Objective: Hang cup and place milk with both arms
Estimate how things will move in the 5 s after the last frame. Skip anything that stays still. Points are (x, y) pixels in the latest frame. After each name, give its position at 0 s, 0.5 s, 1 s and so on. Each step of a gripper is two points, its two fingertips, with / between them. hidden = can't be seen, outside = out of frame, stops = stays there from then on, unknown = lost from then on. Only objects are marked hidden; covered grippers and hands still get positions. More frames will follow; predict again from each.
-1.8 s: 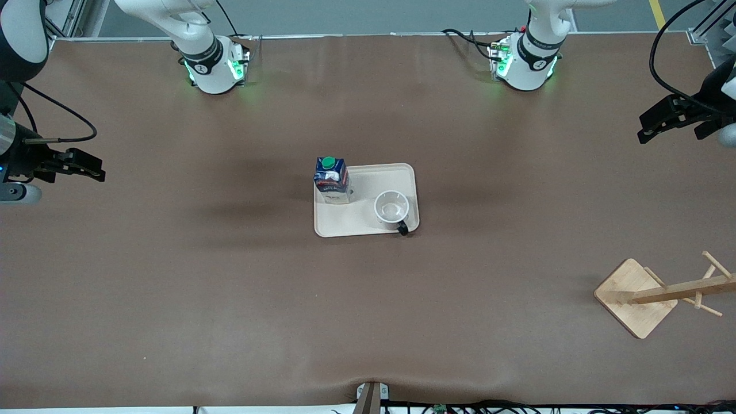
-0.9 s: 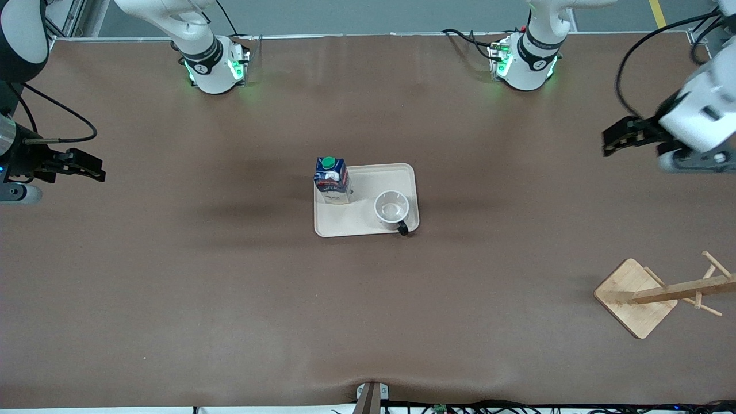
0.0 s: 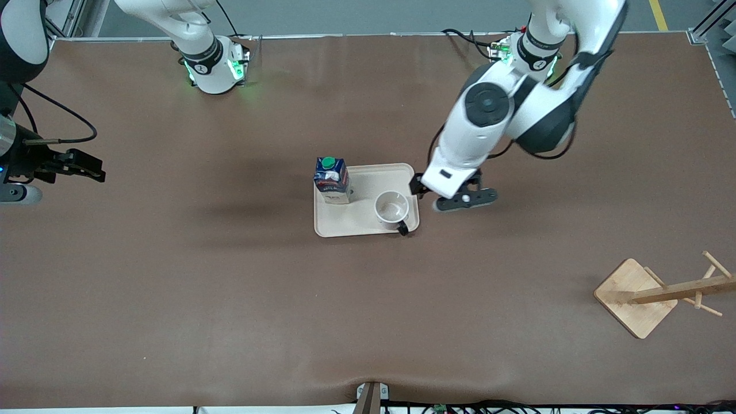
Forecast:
white smiley mug: (392, 209) (392, 209) (392, 209) (391, 208) (417, 209) (464, 216) (514, 222) (562, 223) (621, 220) (667, 217) (687, 227)
robot's left gripper: (420, 195)/(455, 189) (392, 203)/(423, 195) (394, 200)/(412, 194) (401, 200)/(403, 199) (421, 195)/(424, 194) (489, 210)/(492, 210) (527, 222)/(529, 221) (588, 218)/(591, 218) (647, 218)/(650, 218) (692, 216)/(696, 216) (714, 227)/(718, 227)
robot's right gripper: (56, 179)/(102, 178) (65, 185)/(109, 184) (65, 197)/(110, 196) (85, 208)/(129, 205) (112, 221)/(155, 216) (168, 215)/(207, 208) (244, 192)/(279, 189) (290, 171)/(325, 172) (308, 162)/(343, 163) (311, 162)/(344, 164) (310, 168)/(341, 171)

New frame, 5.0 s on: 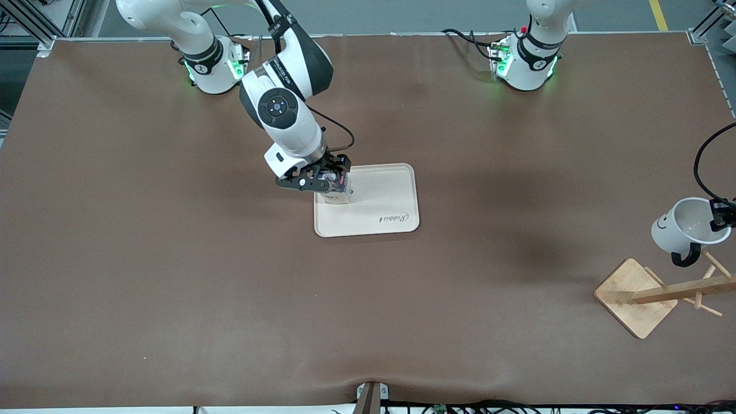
white smiley mug: (688, 228) (696, 237) (707, 240) (693, 255) (692, 260) (691, 264) stops
blue milk carton: (332, 179) (321, 183) (223, 194) (160, 192) (158, 190) stops
robot's left gripper: (715, 227)/(718, 228) (723, 236)/(726, 236) outside (724, 244)/(735, 245) (711, 232)/outside (715, 215)/outside (699, 193)/outside (680, 171)/(735, 166) (651, 154)/(701, 148) (637, 141)/(684, 134) (615, 141)/(663, 136)
robot's right gripper: (310, 168)/(341, 171) (303, 169)/(324, 173) (201, 184)/(222, 190) (130, 186)/(150, 190) (131, 181)/(150, 184) (130, 179)/(149, 182) (126, 175)/(156, 181) (120, 175)/(151, 181) (94, 181)/(131, 182) (71, 155)/(112, 153) outside/(45, 113)

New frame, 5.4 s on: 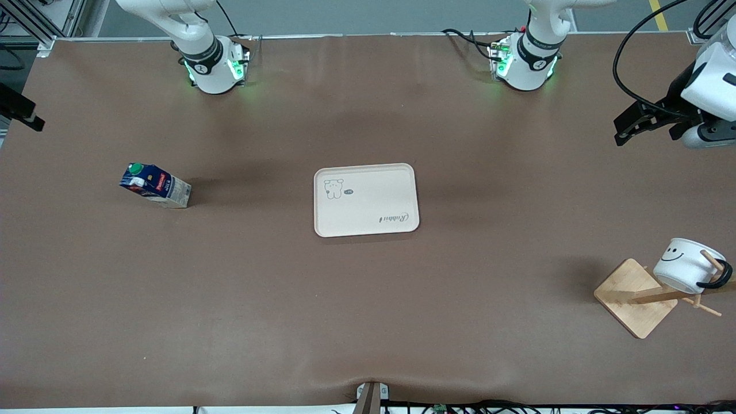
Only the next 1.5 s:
robot's right gripper: outside/(42, 128) outside/(48, 133) (5, 136)/(53, 139) (1, 138)/(51, 140)

